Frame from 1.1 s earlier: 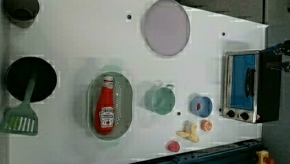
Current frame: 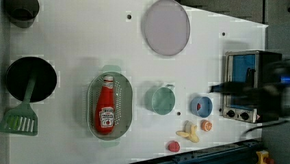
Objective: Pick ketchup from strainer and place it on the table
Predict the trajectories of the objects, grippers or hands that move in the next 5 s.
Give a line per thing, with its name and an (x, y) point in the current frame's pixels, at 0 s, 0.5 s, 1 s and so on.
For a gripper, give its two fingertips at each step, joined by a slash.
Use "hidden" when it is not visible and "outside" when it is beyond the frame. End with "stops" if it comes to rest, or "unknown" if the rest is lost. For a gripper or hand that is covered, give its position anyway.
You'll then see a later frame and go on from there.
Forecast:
red ketchup bottle: (105, 108) (105, 108) (105, 108) (105, 108) (112, 108) (119, 109) (128, 108) (163, 84) (201, 68) (222, 78) (203, 82)
black robot gripper: (209, 89)/(211, 88) (142, 109)/(145, 110) (116, 109)/(120, 111) (104, 109)/(113, 110) (107, 110)/(117, 111) (112, 111)/(122, 113) (118, 111)/(129, 112) (152, 88)/(163, 89) (191, 70)/(203, 74) (214, 78)/(226, 82) (195, 83)/(207, 87)

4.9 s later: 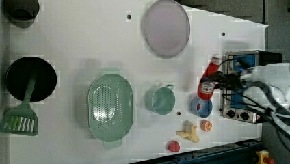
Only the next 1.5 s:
red ketchup bottle: (208, 80) (188, 88) stops
black robot gripper: (200, 81)/(212, 85) (179, 88)/(192, 92) (202, 80)/(217, 87) (250, 62)/(258, 78)

